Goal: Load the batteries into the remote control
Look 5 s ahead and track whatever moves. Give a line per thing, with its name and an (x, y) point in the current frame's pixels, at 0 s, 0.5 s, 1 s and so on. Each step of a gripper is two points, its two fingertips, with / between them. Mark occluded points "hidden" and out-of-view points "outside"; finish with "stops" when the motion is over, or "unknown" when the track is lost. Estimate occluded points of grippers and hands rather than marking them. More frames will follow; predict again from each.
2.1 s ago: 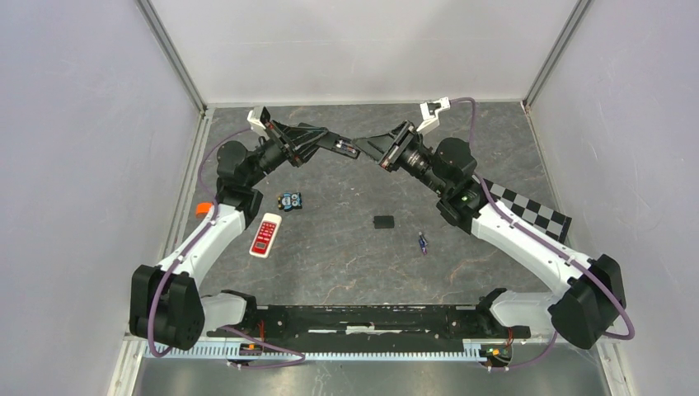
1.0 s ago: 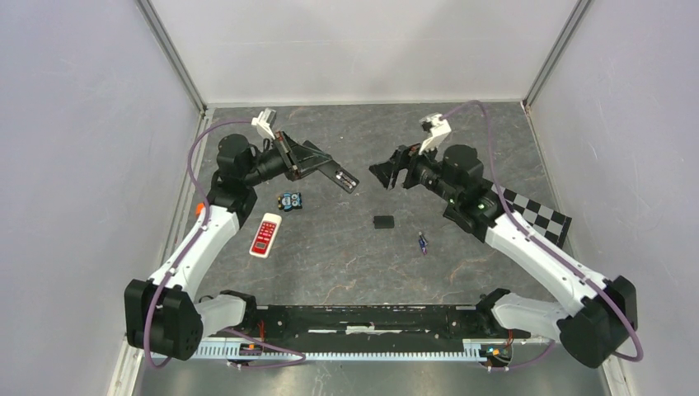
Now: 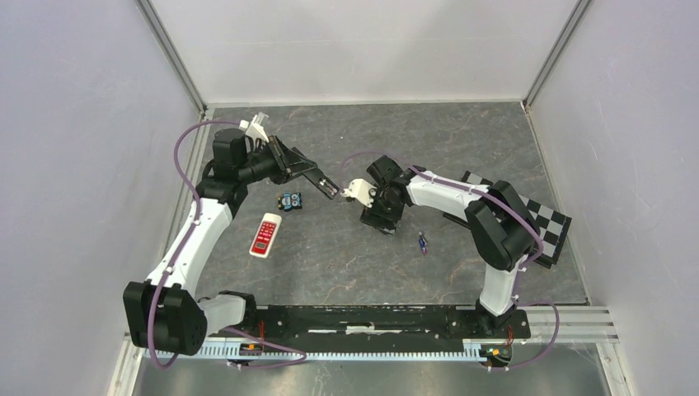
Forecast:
black remote control: (316, 175) (315, 174) (315, 178) (315, 193) (318, 199) (319, 198) (320, 200) (325, 204) stops
robot's left gripper: (314, 166)/(315, 164) (313, 163)/(315, 162) (314, 163)/(315, 161) (313, 179)/(314, 178) (320, 194)/(322, 192) (320, 191)/(322, 190) (321, 193)/(323, 192) (324, 196)/(326, 195) (330, 200)/(332, 199) stops
robot's right gripper: (384, 232)/(390, 211) (387, 228)/(391, 218) (386, 231)/(391, 219) (388, 230)/(393, 221) (379, 228)/(388, 214) (381, 232)/(388, 220) (380, 229)/(385, 221) (381, 232)/(387, 225) (382, 242)/(395, 226) (376, 236)/(385, 225) (381, 238)/(387, 230)

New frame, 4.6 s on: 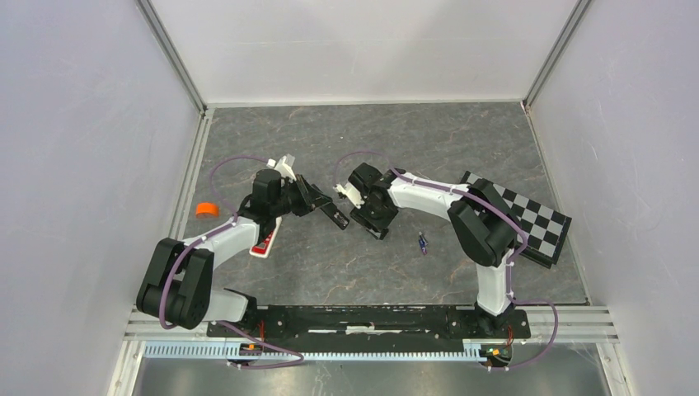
black remote control: (328, 207) (328, 207) (330, 209) (335, 213) (344, 216) (344, 213) (343, 214) (341, 219) (335, 224) stops
black battery cover: (376, 230) (376, 230) (374, 230) (370, 230) (361, 231) (358, 232) (353, 253) (354, 260) (354, 260) (354, 261) hidden
robot's left gripper: (329, 200)/(331, 199) (329, 200)/(331, 199) (330, 202)/(332, 201) (336, 206)/(338, 205) (341, 203)/(342, 202) (342, 203)/(344, 202) (343, 203)/(345, 202) (340, 208)/(342, 207) (332, 221)/(341, 214) (306, 232)/(323, 216) (293, 239)/(312, 222)
robot's right gripper: (377, 237)/(385, 226) (381, 238)/(387, 230) (381, 239)/(387, 231) (374, 238)/(380, 230) (361, 237)/(367, 230) (359, 231)/(365, 224) (359, 230)/(364, 224) (363, 249)/(372, 234) (368, 269)/(373, 252) (360, 267)/(361, 248) (361, 267)/(359, 258)

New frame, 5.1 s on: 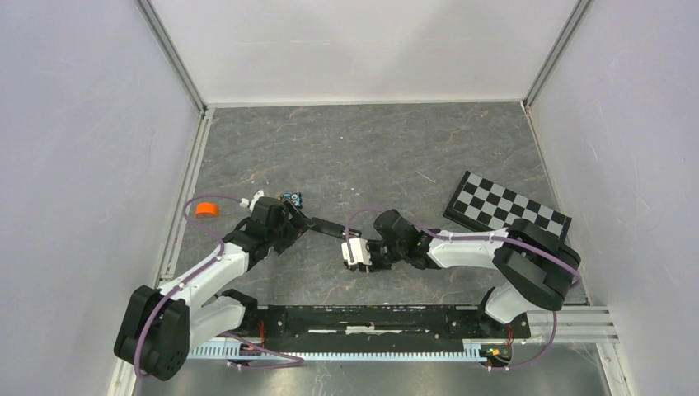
robot's left gripper: (293, 239)/(312, 222) (292, 238)/(310, 222) (299, 234)/(314, 221) (311, 240)/(325, 230) (315, 247)/(327, 237) stops
robot's right gripper: (361, 268)/(360, 260) (354, 261)/(354, 261) (351, 260)/(351, 260) (345, 253)/(345, 253) (346, 252)/(346, 250) (347, 258)/(348, 251) (347, 250)/(347, 250) (339, 247)/(339, 247) (349, 253)/(358, 236) (348, 261)/(357, 244) (344, 253)/(351, 242)

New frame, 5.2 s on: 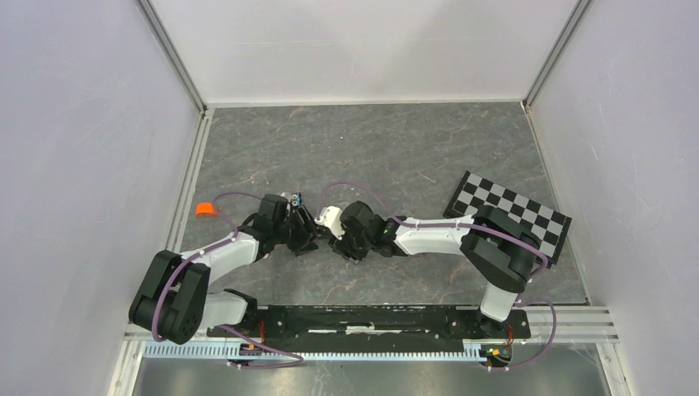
black battery cover: hidden hidden hidden hidden (332, 214) (333, 209) (338, 212) (340, 209) (340, 203) (340, 199) (346, 217)
robot's left gripper: (318, 245)/(330, 235) (321, 243)/(333, 232) (324, 247)/(336, 237) (336, 240)/(336, 240) (333, 216)/(333, 216) (332, 206)/(332, 206) (333, 209)/(333, 209) (332, 212)/(332, 212) (330, 218)/(332, 206) (305, 212)/(319, 192) (295, 221)/(314, 208)
robot's right gripper: (345, 255)/(350, 244) (346, 254)/(351, 245) (340, 248)/(345, 240) (334, 248)/(340, 237) (341, 228)/(353, 200) (349, 226)/(357, 199) (336, 224)/(337, 215) (333, 224)/(333, 216) (333, 218)/(333, 218) (348, 201)/(348, 201) (353, 230)/(353, 230)

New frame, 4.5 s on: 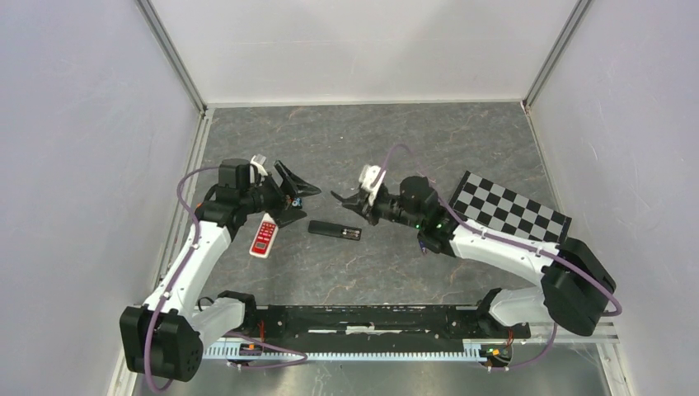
black battery cover: (340, 198) (346, 216) (352, 234) stops
robot's left gripper: (307, 212)/(319, 191) (295, 220)/(314, 206) (299, 229)/(315, 219) (301, 233)/(317, 223) (302, 233)/(318, 223) (299, 236)/(314, 226) (297, 235)/(312, 226) (298, 237)/(312, 227) (300, 234)/(314, 224) stops
robot's right gripper: (344, 201)/(344, 201) (352, 229)/(352, 229) (356, 229)/(356, 229) (355, 227)/(355, 227) (354, 227)/(354, 227) (354, 223)/(354, 223) (354, 223)/(354, 223) (353, 223)/(353, 223) (353, 226)/(353, 226) (353, 226)/(354, 227) (354, 227)/(358, 231)

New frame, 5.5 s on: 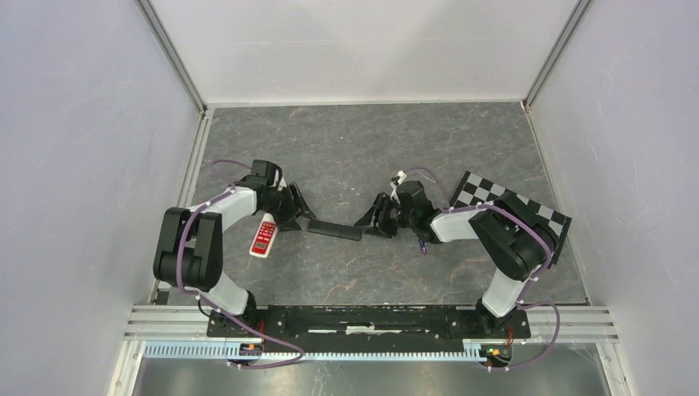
black remote control: (334, 230) (334, 230) (334, 230) (333, 230) (336, 227) (336, 226) (336, 226) (345, 216) (383, 186) (397, 177) (398, 177)
black battery cover: (351, 233) (351, 233) (351, 233) (350, 233) (352, 231) (352, 231) (352, 231) (358, 224) (390, 198) (401, 190) (400, 190)
robot's left gripper: (301, 227)/(315, 218) (305, 227)/(317, 219) (310, 227)/(315, 224) (310, 227)/(315, 224) (303, 211)/(318, 204) (264, 202)/(290, 190) (258, 223)/(284, 210) (256, 225)/(283, 213) (252, 233)/(279, 221) (253, 239)/(280, 228) (257, 239)/(274, 233)
robot's right gripper: (355, 226)/(364, 231) (357, 229)/(363, 231) (358, 232)/(359, 233) (357, 232)/(358, 232) (351, 211)/(369, 208) (330, 227)/(341, 203) (334, 234)/(340, 218) (339, 223)/(345, 214) (391, 183)/(401, 180) (384, 181)/(407, 176) (384, 187)/(406, 183)

